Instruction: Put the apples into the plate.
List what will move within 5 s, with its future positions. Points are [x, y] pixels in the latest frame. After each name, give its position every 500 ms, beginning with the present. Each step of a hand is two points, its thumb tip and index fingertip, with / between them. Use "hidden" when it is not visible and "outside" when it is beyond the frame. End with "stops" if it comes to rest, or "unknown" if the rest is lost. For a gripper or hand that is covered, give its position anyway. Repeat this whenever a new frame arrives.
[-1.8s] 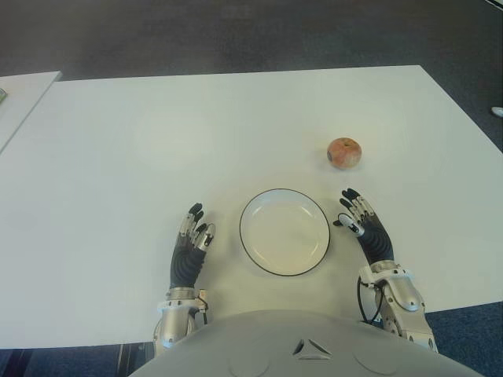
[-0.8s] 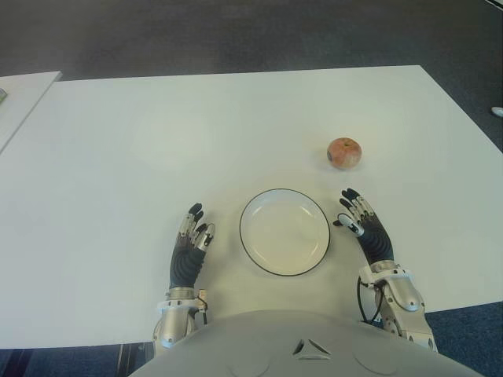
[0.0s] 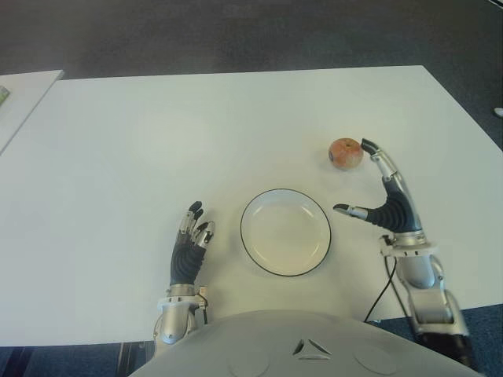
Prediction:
right robot hand: [334, 207]/[362, 142] [330, 187]/[349, 125] [322, 171]/[337, 115] [320, 161]/[334, 108] [320, 158]/[334, 110] [322, 158]/[336, 114] [325, 162]/[340, 122] [329, 165]/[343, 128] [332, 167]/[348, 130] [332, 169]/[347, 133] [329, 171]/[343, 137]

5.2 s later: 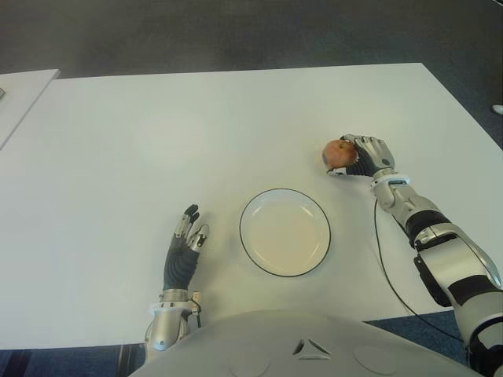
red apple: [340, 156] [337, 154] [334, 152] [318, 165] [302, 179] [288, 205] [283, 224] [283, 230] [283, 232] [281, 234] [274, 232]
right robot hand: [328, 172]/[341, 138] [325, 170]/[338, 136] [323, 169]/[335, 134] [311, 186]/[316, 145] [298, 204]/[296, 156] [288, 233]/[278, 181] [286, 253]/[269, 200] [287, 259]/[269, 207] [288, 259]/[269, 209] [286, 261]/[267, 213] [279, 258]/[262, 211]

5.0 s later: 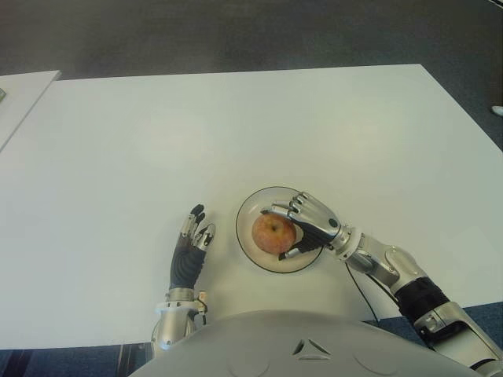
white plate with dark rim: [281, 229] [278, 225] [278, 225] [282, 228] [286, 234] [288, 238] stops
right robot hand: [279, 258]/[262, 211] [276, 253]/[259, 207] [276, 252]/[259, 207] [280, 254]/[263, 206] [284, 259]/[264, 205] [289, 261]/[265, 202] [295, 249]/[273, 192] [310, 225]/[297, 173] [334, 209]/[330, 175] [346, 205]/[346, 176] [347, 211]/[347, 181]

